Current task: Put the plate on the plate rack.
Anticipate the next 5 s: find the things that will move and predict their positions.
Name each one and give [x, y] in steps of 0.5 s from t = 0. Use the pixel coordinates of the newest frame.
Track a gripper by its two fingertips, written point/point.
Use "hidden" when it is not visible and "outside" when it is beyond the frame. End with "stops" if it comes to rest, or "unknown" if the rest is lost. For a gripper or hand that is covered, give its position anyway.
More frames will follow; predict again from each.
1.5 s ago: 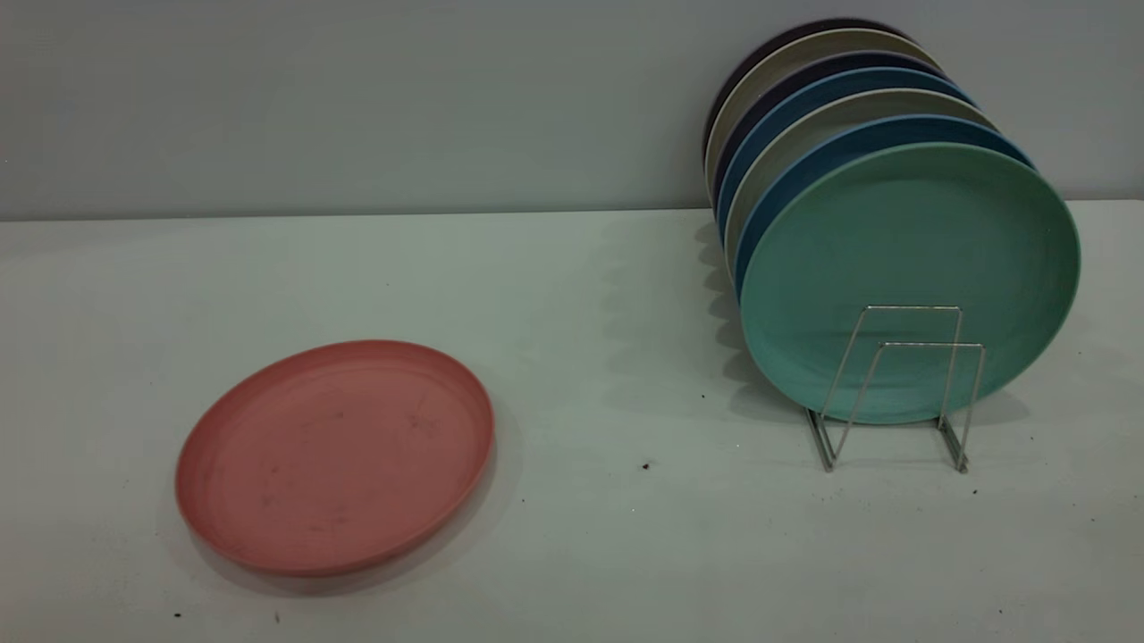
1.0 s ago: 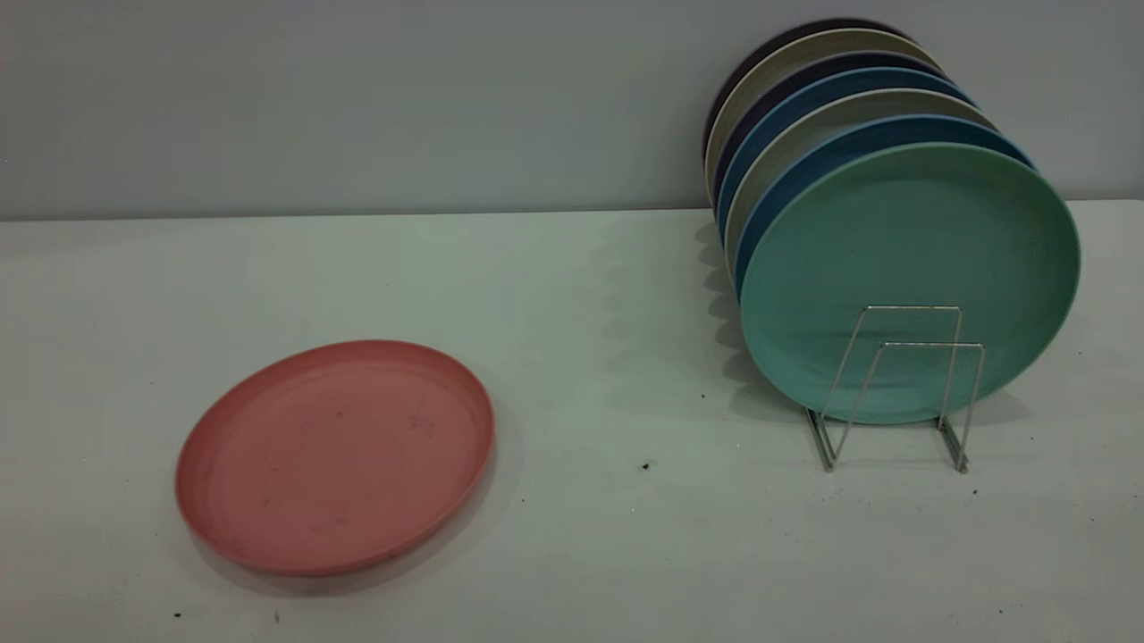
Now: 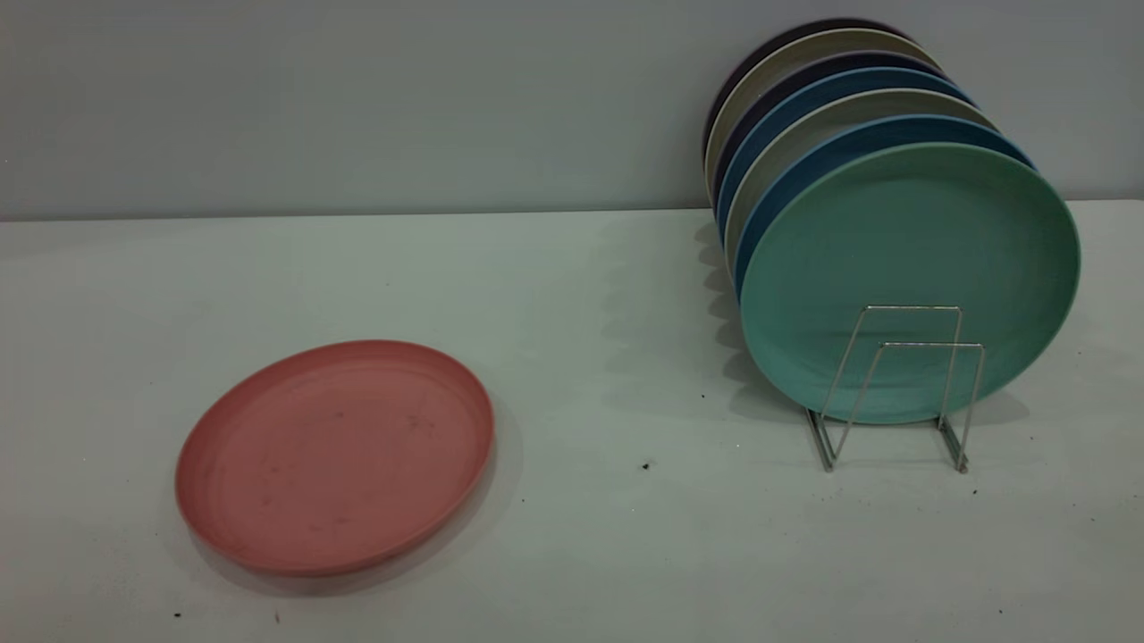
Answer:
pink plate: [334, 457] [334, 457] [334, 457] [334, 457] [334, 457] [333, 456] [327, 450] [321, 444] [352, 389] [392, 321] [436, 270]
robot's left gripper: outside outside outside outside/[34, 424] [111, 455]/[170, 431] [153, 496]/[208, 470] [179, 502]/[218, 482] [189, 477]/[193, 475] [170, 375]/[172, 375] [271, 247]/[273, 246] [301, 238]/[303, 237]
robot's right gripper: outside outside outside outside outside outside outside outside outside outside [983, 251]/[1022, 263]

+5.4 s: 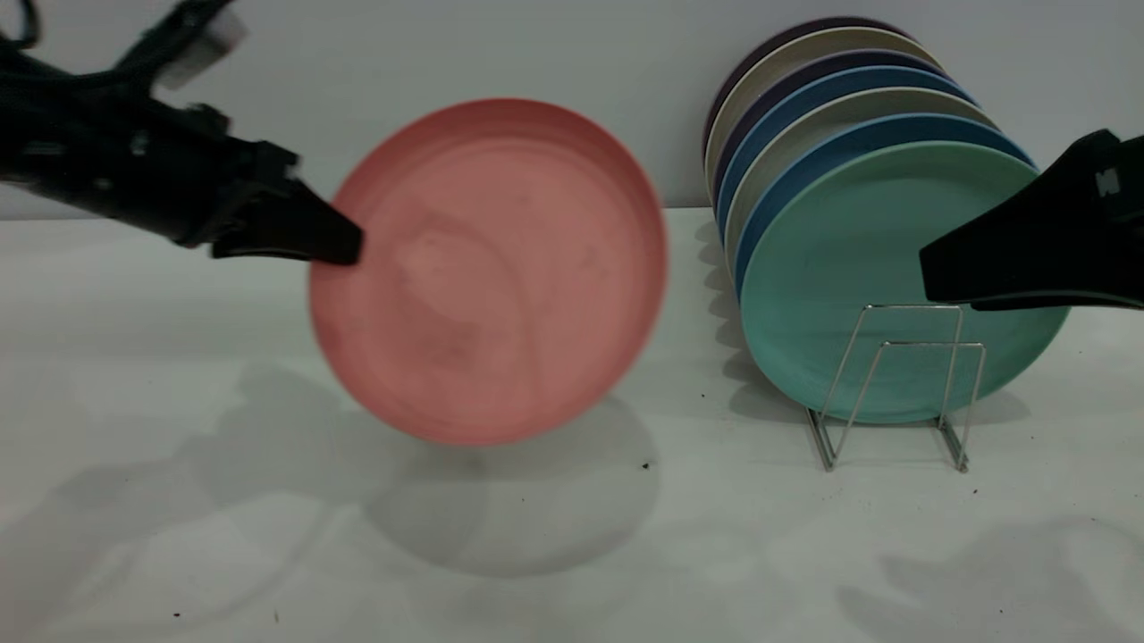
pink plate: [488, 271] [616, 280] [716, 307] [769, 299] [853, 317] [953, 350] [1001, 305] [1033, 253] [1004, 219] [975, 186] [958, 145]
robot's left gripper: [358, 246]/[360, 246] [463, 252]/[465, 251] [547, 268]/[549, 268] [596, 261]/[598, 260] [570, 245]/[583, 240] [404, 263]/[434, 243] [373, 289]/[403, 272] stops
robot's right gripper: [930, 275]/[966, 286] [888, 281]/[921, 293] [864, 273]/[896, 285] [852, 268]/[870, 278] [895, 290]/[904, 292] [1008, 289]/[1013, 282] [1063, 281]/[1063, 265] [1081, 180]/[1079, 163] [1076, 156]/[1075, 139] [1045, 85]/[1045, 69] [1001, 71]/[999, 54]

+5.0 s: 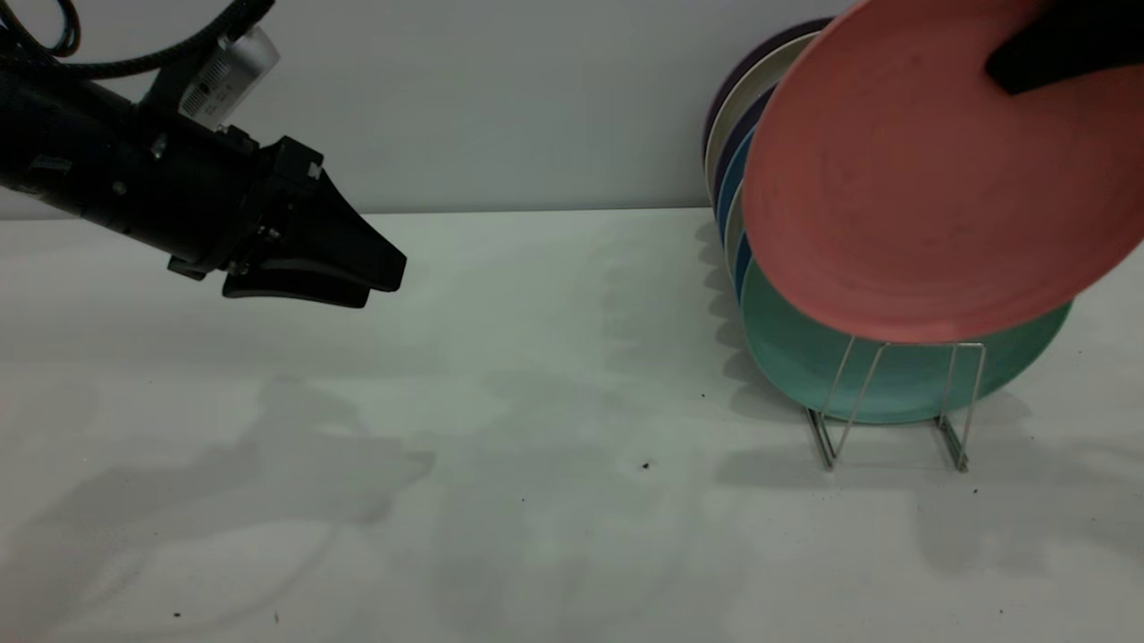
pink plate: [958, 146] [955, 134] [963, 166] [963, 187] [969, 218] [961, 322] [957, 335] [954, 347] [951, 357] stops
robot's left gripper: [367, 289]/[398, 273] [367, 289]/[398, 273] [366, 289]/[398, 273] [365, 289]/[397, 273] [364, 289]/[396, 274] [364, 289]/[396, 273] [360, 289]/[392, 273] [161, 272]/[210, 262] outside outside outside
robot's right gripper: [1002, 73]/[1000, 56] [992, 68]/[990, 52] [990, 109]/[989, 93] [990, 127]/[987, 112] [992, 138]/[989, 121] [989, 155]/[985, 125] [996, 107]/[1000, 86] [1070, 158]/[1103, 170] outside outside outside

